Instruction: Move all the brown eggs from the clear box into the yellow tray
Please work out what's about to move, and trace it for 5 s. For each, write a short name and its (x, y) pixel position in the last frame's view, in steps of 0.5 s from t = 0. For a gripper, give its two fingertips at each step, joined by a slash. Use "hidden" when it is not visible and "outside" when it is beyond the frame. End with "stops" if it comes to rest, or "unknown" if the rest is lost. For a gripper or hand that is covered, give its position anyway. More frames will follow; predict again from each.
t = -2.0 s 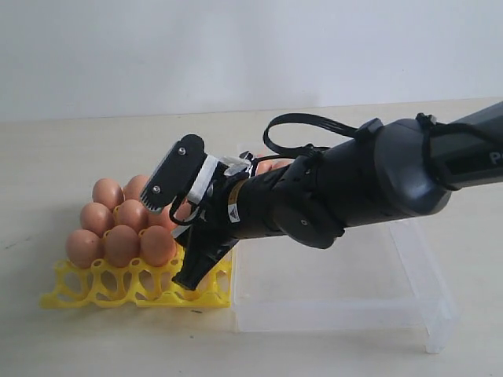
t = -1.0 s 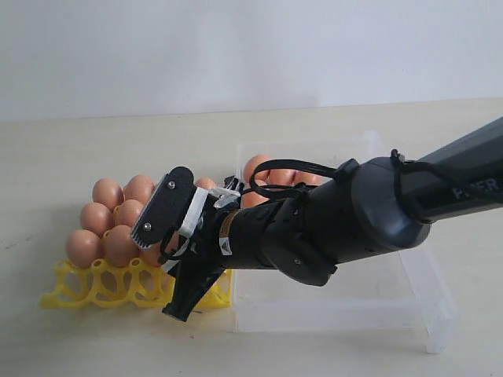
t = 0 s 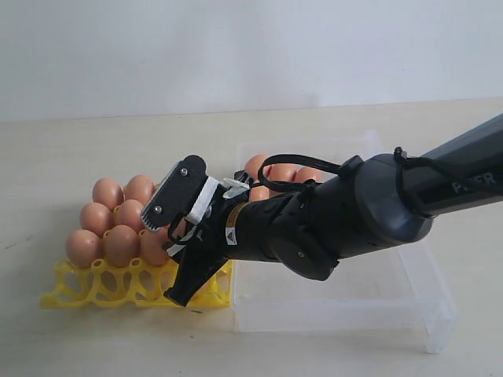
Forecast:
robot's right gripper: (169, 250)/(189, 218) (164, 250)/(190, 214) (159, 225)/(189, 192) (261, 197)/(264, 195) (296, 155)/(306, 151) (284, 170)/(320, 162) (293, 165)/(329, 162) (293, 164)/(326, 168) (292, 179)/(325, 184) (293, 180)/(324, 184) (285, 187)/(313, 186)

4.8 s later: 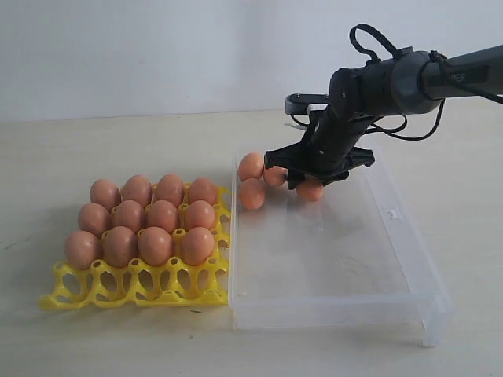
brown egg: (310, 187) (307, 155) (300, 156) hidden hidden hidden (371, 122) (273, 175) (178, 211) (83, 243) (47, 260)
robot's right gripper: (289, 185)/(316, 184) (286, 159)/(314, 156) (274, 150)/(304, 142) (307, 132)/(341, 122) (325, 103)/(363, 93) (326, 107)/(364, 97) (340, 113)/(379, 103) (251, 166)/(280, 146) (110, 223)/(136, 195) (18, 265)/(48, 237) (28, 281)/(48, 247)

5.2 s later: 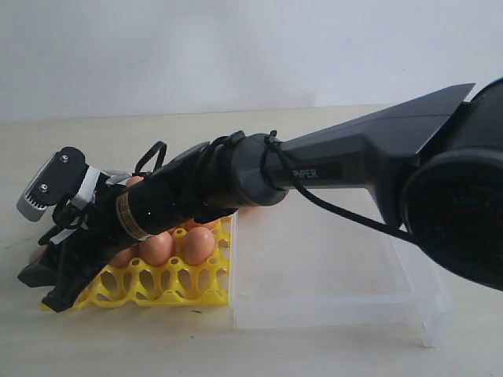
brown egg: (47, 263) (50, 267) (57, 272) (64, 277) (72, 282) stops
robot's right gripper: (26, 279)/(46, 246) (30, 283)/(48, 249) (26, 279)/(47, 244) (24, 277)/(48, 242) (70, 165)/(72, 164) (240, 110)/(240, 110) (291, 108)/(291, 108) (278, 147)/(278, 147) (260, 118)/(260, 118) (290, 139)/(291, 139) (290, 135)/(296, 133)

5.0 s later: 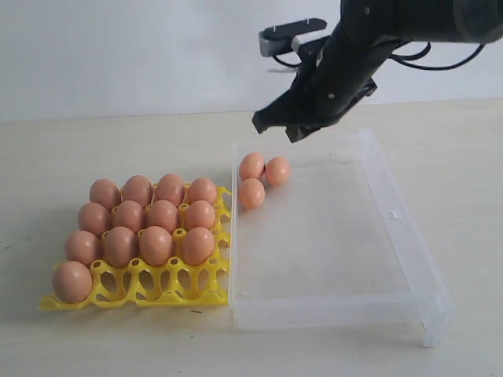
clear plastic box: (329, 234) (329, 234) (329, 234) (326, 232) (322, 230) (320, 228) (319, 226) stops
robot's right gripper: (290, 135)/(296, 133) (264, 179)/(295, 169) (246, 179)/(276, 174) (241, 190)/(271, 186) (233, 185)/(261, 183) (230, 195)/(260, 192) (229, 191)/(261, 188) (234, 190)/(258, 185) (220, 175)/(247, 165) (126, 197)/(156, 171) (77, 214)/(111, 188)

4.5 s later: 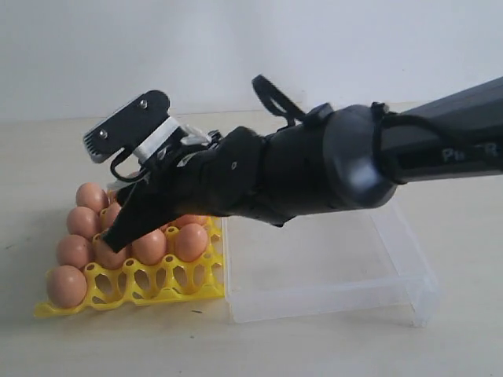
brown egg: hidden hidden hidden (85, 190) hidden hidden hidden hidden hidden (103, 285) (103, 285)
robot's right gripper: (126, 197)/(156, 171) (77, 214)/(111, 188) (81, 199)/(116, 176) (80, 219)/(113, 193) (80, 248)/(107, 215) (72, 259)/(97, 223) (80, 268)/(103, 232) (74, 278)/(96, 241) (68, 279)/(95, 238) (60, 266)/(92, 222) (140, 166)/(178, 142)

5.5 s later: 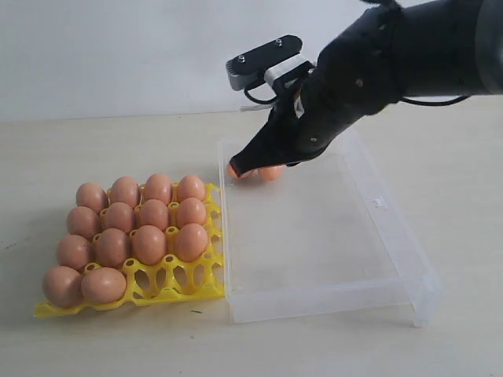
brown egg: (270, 166) (270, 166) (270, 166) (270, 166) (270, 166) (270, 166) (270, 166) (271, 166) (278, 151) (264, 136) (241, 151)
robot's right gripper: (276, 154)/(276, 154) (263, 134)/(279, 129) (260, 159)/(289, 150) (252, 143)/(281, 137) (245, 148)/(272, 143) (253, 148)/(280, 142) (253, 158)/(284, 151) (256, 162)/(282, 155) (262, 158)/(288, 148) (275, 118)/(307, 108) (228, 138)/(257, 117)

